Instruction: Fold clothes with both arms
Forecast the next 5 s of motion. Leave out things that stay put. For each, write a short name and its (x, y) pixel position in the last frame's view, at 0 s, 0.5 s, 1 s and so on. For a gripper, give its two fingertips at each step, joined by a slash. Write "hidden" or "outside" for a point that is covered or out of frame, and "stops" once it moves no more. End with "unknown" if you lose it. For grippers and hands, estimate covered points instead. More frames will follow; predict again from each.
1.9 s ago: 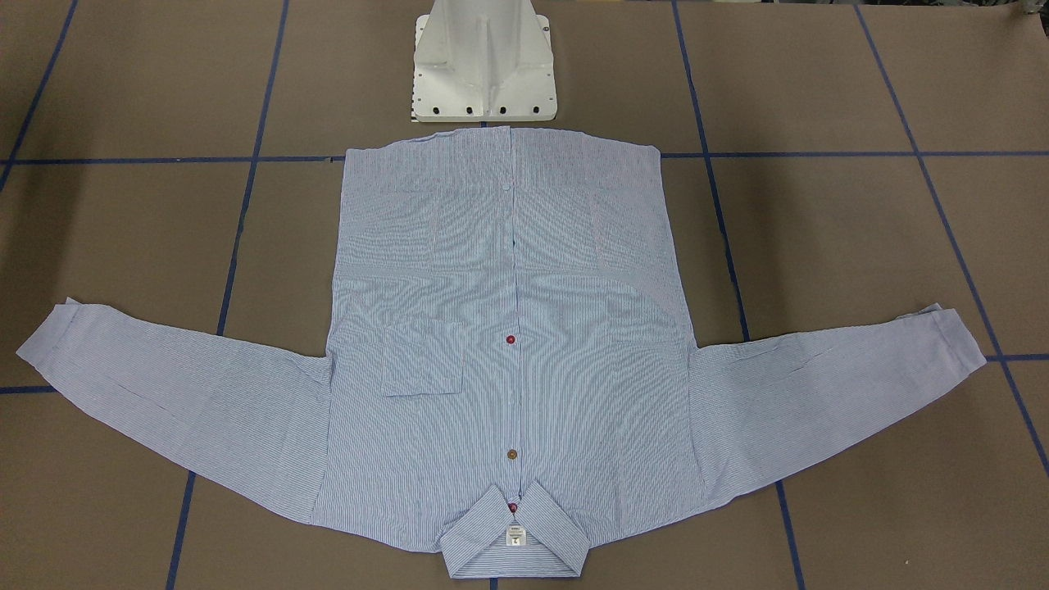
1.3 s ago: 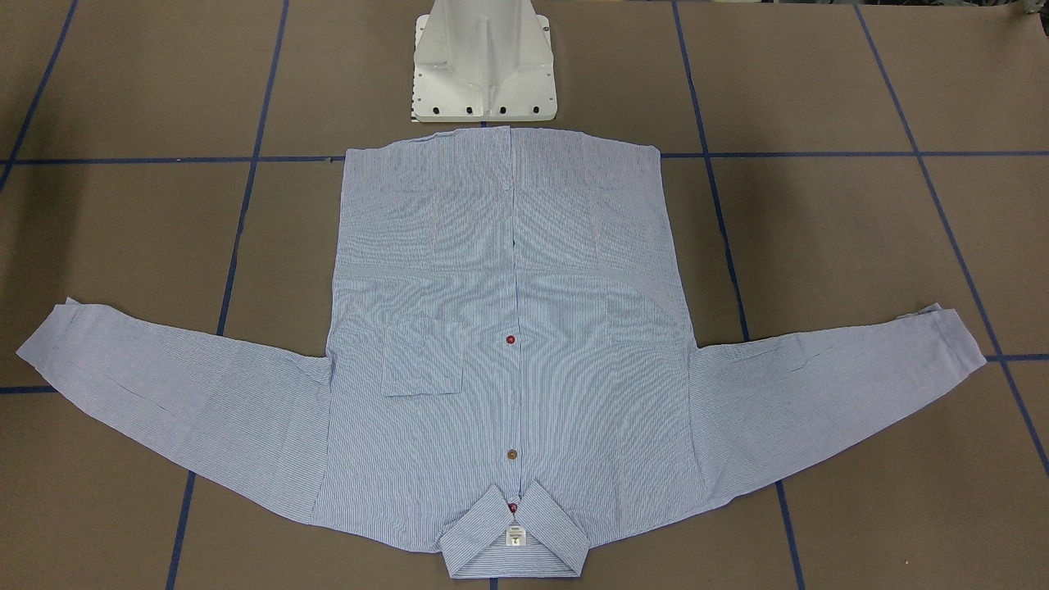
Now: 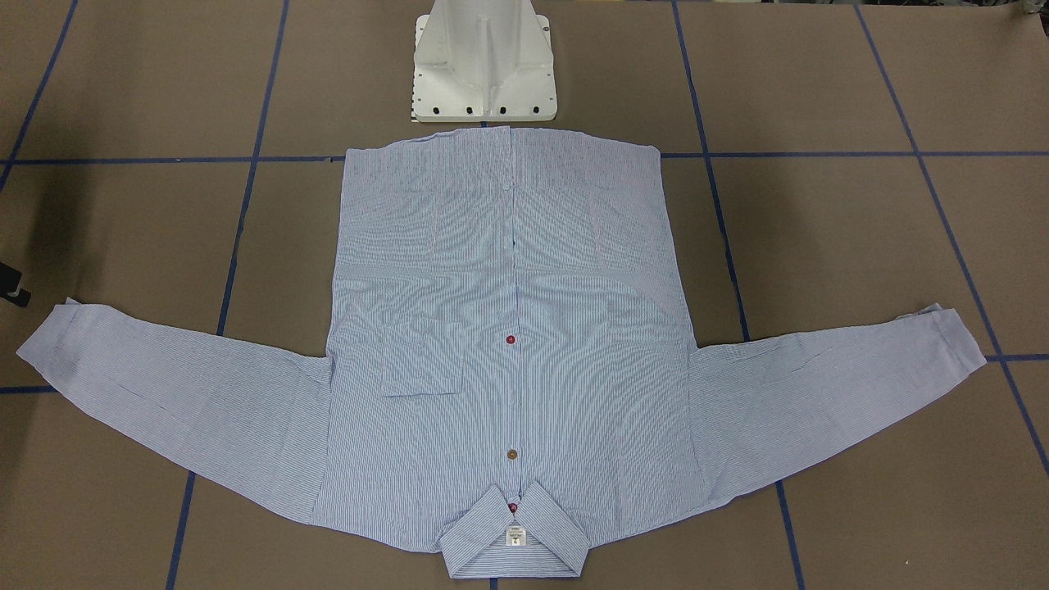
robot's right gripper: (24, 303)/outside (65, 306)/(7, 309) (83, 306)/(30, 310) (82, 307)/(39, 311) (77, 308)/(48, 311) (69, 311)/(55, 312) (67, 310)/(54, 311) (68, 309)/(50, 310) (67, 309)/(49, 310) (68, 310)/(50, 311) (60, 311)/(60, 311)

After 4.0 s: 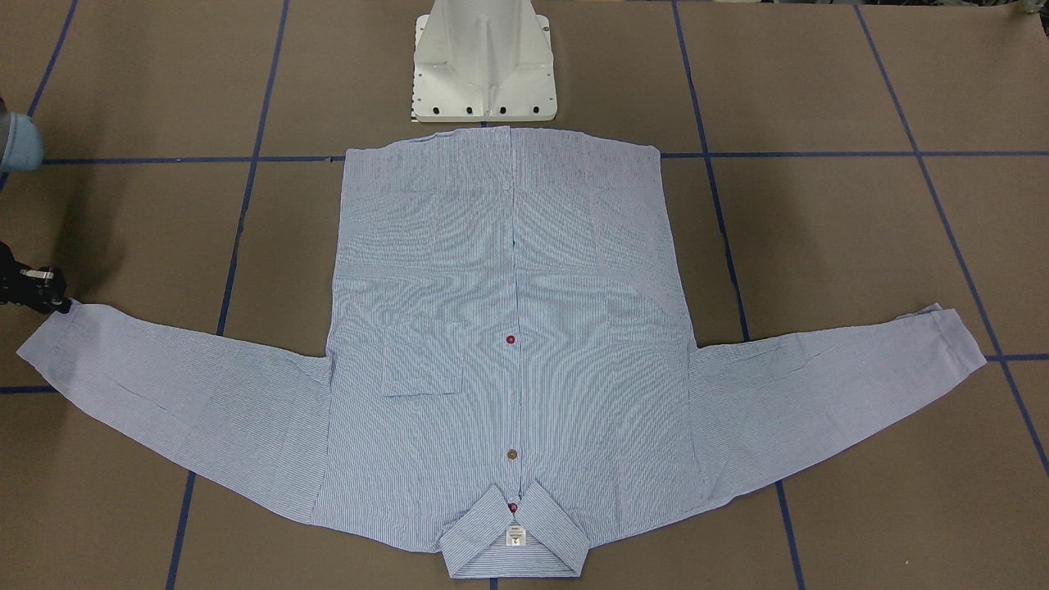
robot's right gripper: (67, 309)/(49, 310) (68, 310)/(50, 311) (60, 311)/(60, 311) (61, 309)/(61, 309) (45, 300)/(45, 300) (57, 308)/(53, 308) (82, 308)/(44, 309) stops

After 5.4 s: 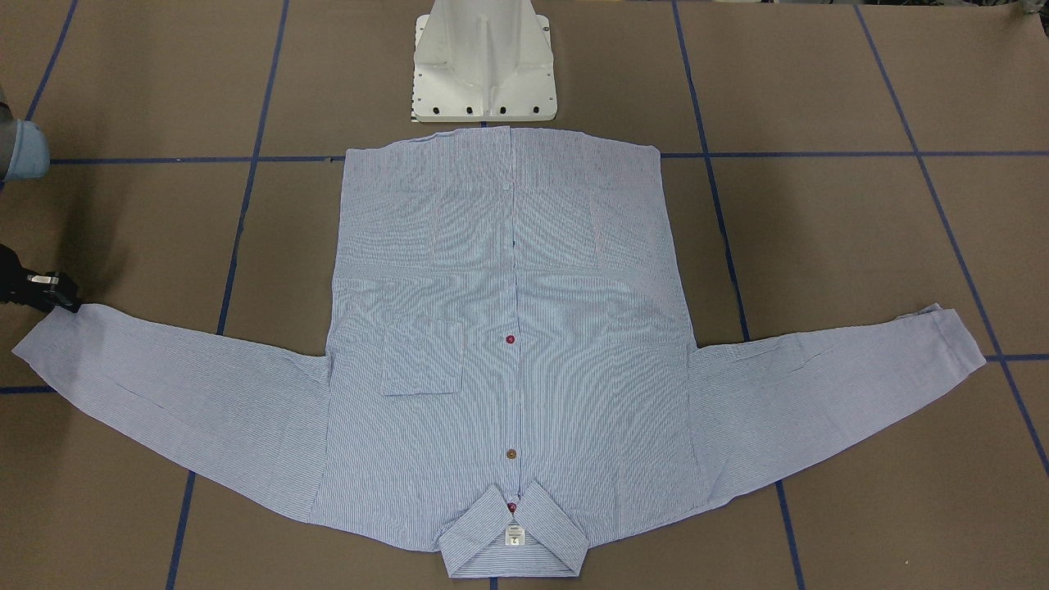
light blue striped shirt: (503, 359) (499, 358) (507, 356) (526, 355) (542, 354) (549, 353) stops
robot's right gripper: (73, 309)/(53, 308) (57, 311)/(55, 311) (64, 302)/(61, 302) (190, 300)/(187, 302) (388, 319)/(385, 321) (505, 346)/(502, 348) (538, 352)/(535, 353) (563, 354)/(561, 355) (583, 360)/(581, 362) (615, 351)/(604, 358) (662, 318)/(620, 345)

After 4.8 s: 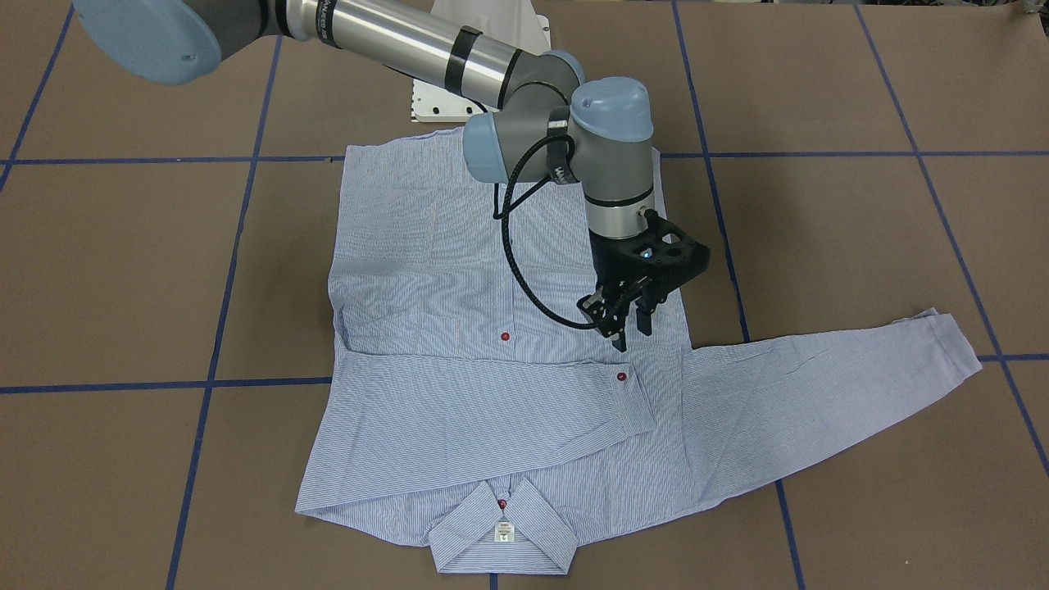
robot's left gripper: outside outside outside outside/(1017, 312) (1043, 335)/(992, 341) (1010, 351)/(964, 357) (999, 353)/(961, 358) (987, 352)/(956, 356) (978, 353)/(960, 356) (966, 355)/(965, 355) (948, 350)/(948, 350)
robot's right gripper: (658, 323)/(623, 346) (654, 303)/(602, 331) (554, 274)/(491, 297) (423, 248)/(353, 264) (380, 237)/(309, 250) (376, 237)/(304, 250) (376, 237)/(304, 250) (376, 238)/(304, 251) (375, 239)/(303, 252) (373, 241)/(300, 254) (355, 246)/(281, 257)

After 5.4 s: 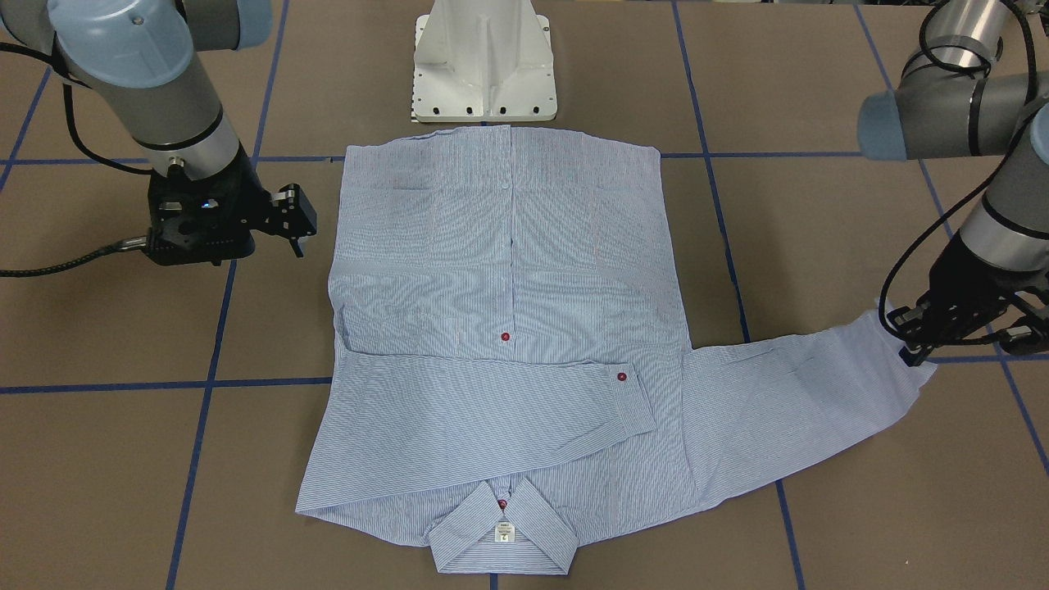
light blue striped shirt: (549, 352) (534, 350) (520, 349) (510, 347) stops
robot's left gripper: (910, 360)/(909, 360) (764, 361)/(764, 361) (581, 334)/(580, 334) (500, 320)/(499, 320) (458, 333)/(457, 333) (430, 335)/(430, 335) (397, 290)/(377, 289) (426, 283)/(369, 278) (521, 279)/(467, 276) (613, 244)/(557, 241) (674, 236)/(618, 237)
robot's right gripper: (301, 253)/(226, 261) (203, 252)/(122, 263) (163, 253)/(80, 265) (159, 255)/(76, 266) (157, 256)/(75, 267) (156, 259)/(74, 269) (155, 261)/(73, 271) (165, 261)/(84, 273) (216, 256)/(145, 271) (296, 226)/(236, 237) (356, 173)/(302, 177)

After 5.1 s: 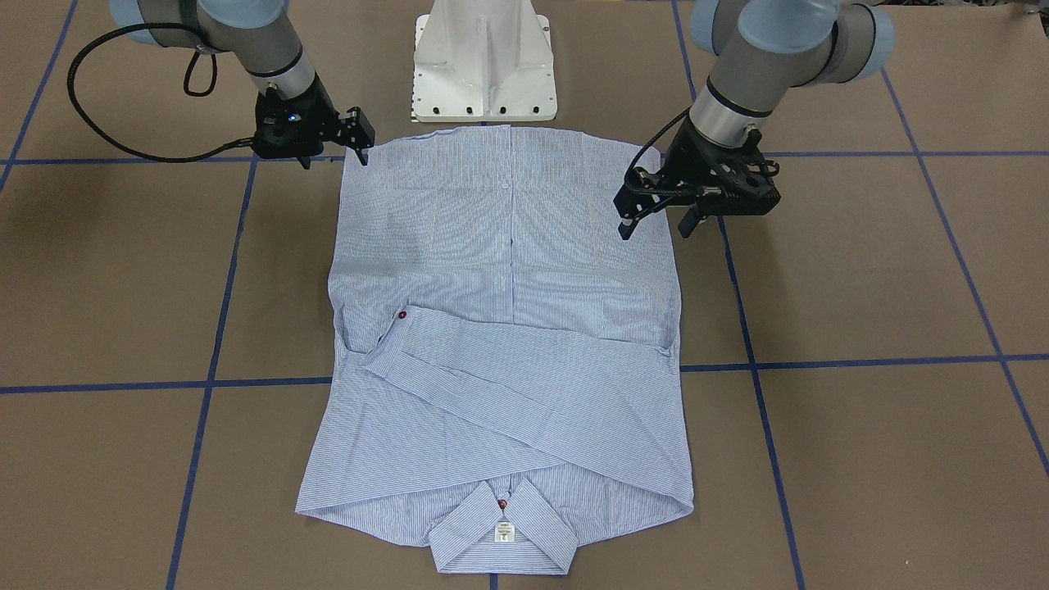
robot's left gripper: (679, 235)/(624, 236) (681, 235)/(627, 236) (679, 234)/(624, 235) (676, 234)/(622, 234) (675, 234)/(621, 235) (675, 234)/(621, 235) (675, 234)/(621, 235) (676, 234)/(621, 235) (679, 235)/(624, 236) (705, 229)/(653, 235) (682, 186)/(637, 195)
robot's right gripper: (363, 165)/(310, 168) (377, 148)/(326, 151) (379, 146)/(329, 148) (376, 150)/(328, 152) (374, 151)/(332, 152) (367, 152)/(341, 153) (364, 152)/(342, 152) (357, 152)/(350, 152) (356, 151)/(355, 151) (361, 146)/(360, 147) (374, 143)/(373, 143)

